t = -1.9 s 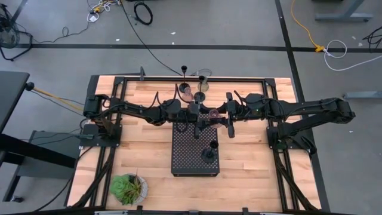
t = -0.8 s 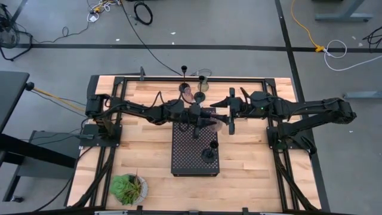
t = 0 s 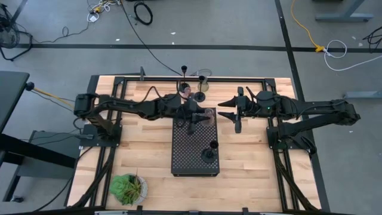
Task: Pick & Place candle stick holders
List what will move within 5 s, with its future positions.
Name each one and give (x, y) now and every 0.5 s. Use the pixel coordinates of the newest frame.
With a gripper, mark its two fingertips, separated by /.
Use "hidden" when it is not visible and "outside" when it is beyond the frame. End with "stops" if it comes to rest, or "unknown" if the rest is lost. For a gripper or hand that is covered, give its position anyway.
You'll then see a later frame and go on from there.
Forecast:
pink ribbed glass candle holder: (208, 118) (193, 120) (183, 139) (178, 157) (181, 158) (185, 158) stops
robot's left gripper: (209, 113)/(210, 117) (195, 116)/(196, 120) (185, 135)/(186, 140) (179, 153)/(179, 158) (183, 153)/(183, 158) (187, 155)/(186, 160) (187, 155)/(186, 159) (187, 153)/(186, 162) (187, 152)/(186, 162) (182, 139)/(183, 149) (180, 133)/(183, 143)
robot's right gripper: (217, 113)/(218, 105) (217, 113)/(218, 106) (217, 110)/(219, 103) (217, 108)/(218, 101) (217, 108)/(218, 101) (217, 108)/(218, 101) (217, 108)/(218, 101) (217, 108)/(218, 101) (217, 108)/(218, 101) (218, 98)/(221, 91) (212, 84)/(216, 79)

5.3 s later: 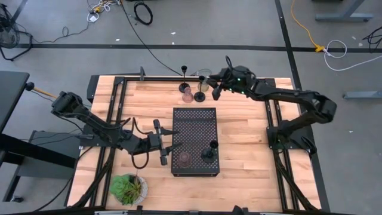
black metal candlestick: (200, 90) (200, 90) (199, 89) (200, 89) (200, 89) (200, 87) (201, 85) (208, 82) (212, 87) (211, 104) (210, 120)
robot's right gripper: (206, 82)/(209, 77) (202, 84)/(205, 80) (198, 86)/(201, 81) (199, 82)/(202, 78) (198, 82)/(199, 80) (198, 81)/(199, 80) (201, 75)/(202, 74) (211, 70)/(212, 70) (215, 77)/(216, 76) (212, 94)/(213, 93) (211, 113)/(211, 113)

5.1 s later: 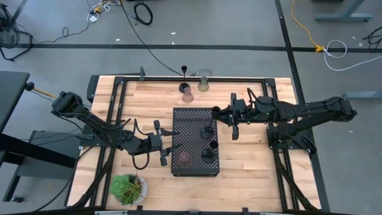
black metal candlestick: (210, 124) (210, 130) (209, 132) stops
robot's left gripper: (181, 133)/(183, 143) (181, 133)/(183, 143) (181, 133)/(183, 143) (181, 133)/(183, 143) (181, 133)/(183, 143) (181, 133)/(183, 143) (181, 133)/(183, 143) (181, 133)/(183, 143) (181, 133)/(183, 143) (178, 115)/(183, 123) (176, 94)/(181, 101)
robot's right gripper: (211, 116)/(211, 115) (210, 124)/(210, 124) (208, 126)/(209, 125) (208, 127)/(208, 127) (207, 128)/(208, 126) (207, 131)/(208, 126) (207, 134)/(208, 124) (207, 135)/(208, 122) (208, 131)/(210, 119) (210, 131)/(212, 118) (212, 133)/(214, 121)

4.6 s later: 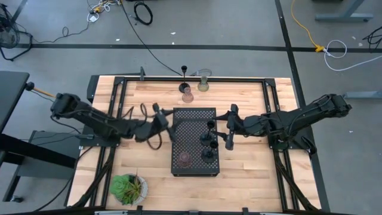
black metal candlestick: (184, 80) (184, 80) (184, 80) (184, 80) (184, 80) (184, 80) (184, 80) (183, 79) (184, 80) (185, 84) (190, 99)
pink ribbed glass candle holder: (187, 96) (187, 96) (187, 96) (187, 96) (187, 96) (187, 96) (187, 96) (188, 96) (188, 98) (193, 103) (193, 103)
robot's left gripper: (179, 109)/(184, 117) (174, 90)/(180, 97) (172, 82)/(177, 87) (175, 78)/(180, 83) (175, 74)/(180, 78) (183, 73)/(187, 77) (183, 73)/(185, 75) (185, 75)/(185, 75) (184, 74)/(184, 74) (185, 77)/(185, 77) (191, 93)/(191, 93)
robot's right gripper: (211, 131)/(213, 119) (213, 131)/(215, 118) (214, 133)/(216, 120) (216, 119)/(221, 108) (217, 111)/(223, 101) (217, 107)/(223, 97) stops

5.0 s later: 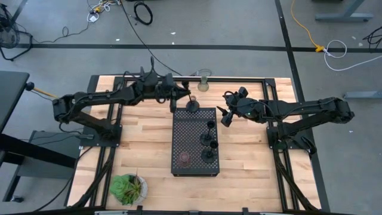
black metal candlestick: (190, 99) (194, 105) (198, 111) (202, 117) (204, 118) (204, 117) (205, 116) (207, 117) stops
robot's left gripper: (190, 92)/(190, 92) (194, 103)/(194, 103) (199, 106)/(199, 106) (202, 112)/(202, 112) (205, 114)/(205, 114) (205, 112)/(205, 112) (206, 111)/(206, 112) (205, 107)/(206, 112) (193, 99)/(194, 103) (184, 91)/(186, 95) (180, 85)/(183, 88)
robot's right gripper: (216, 106)/(223, 97) (216, 106)/(222, 96) (215, 106)/(221, 97) (215, 106)/(221, 96) (215, 106)/(221, 96) (215, 106)/(221, 96) (215, 106)/(221, 96) (215, 106)/(221, 96) (215, 109)/(220, 98) (223, 79)/(231, 71) (210, 85)/(217, 80)

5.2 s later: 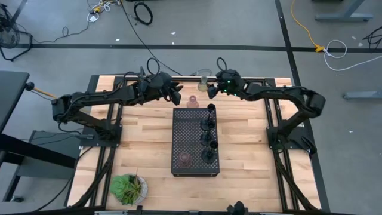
pale green glass candle holder: (203, 84) (203, 84) (203, 84) (203, 84) (202, 82) (202, 78) (202, 72) (201, 76) (196, 88) (193, 92) (190, 96)
robot's left gripper: (180, 84)/(183, 86) (180, 84)/(183, 87) (180, 84)/(183, 87) (181, 85)/(184, 88) (180, 87)/(183, 89) (180, 87)/(183, 89) (184, 91)/(186, 94) (189, 89)/(192, 93) (188, 86)/(193, 95) (192, 88)/(195, 98) (195, 92)/(197, 101)
robot's right gripper: (206, 85)/(213, 80) (204, 85)/(211, 81) (200, 82)/(207, 79) (195, 83)/(201, 79) (197, 82)/(200, 80) (198, 79)/(201, 77) (202, 67)/(205, 65) (200, 71)/(203, 69) (195, 83)/(197, 80) (192, 89)/(194, 85) (189, 93)/(191, 90)

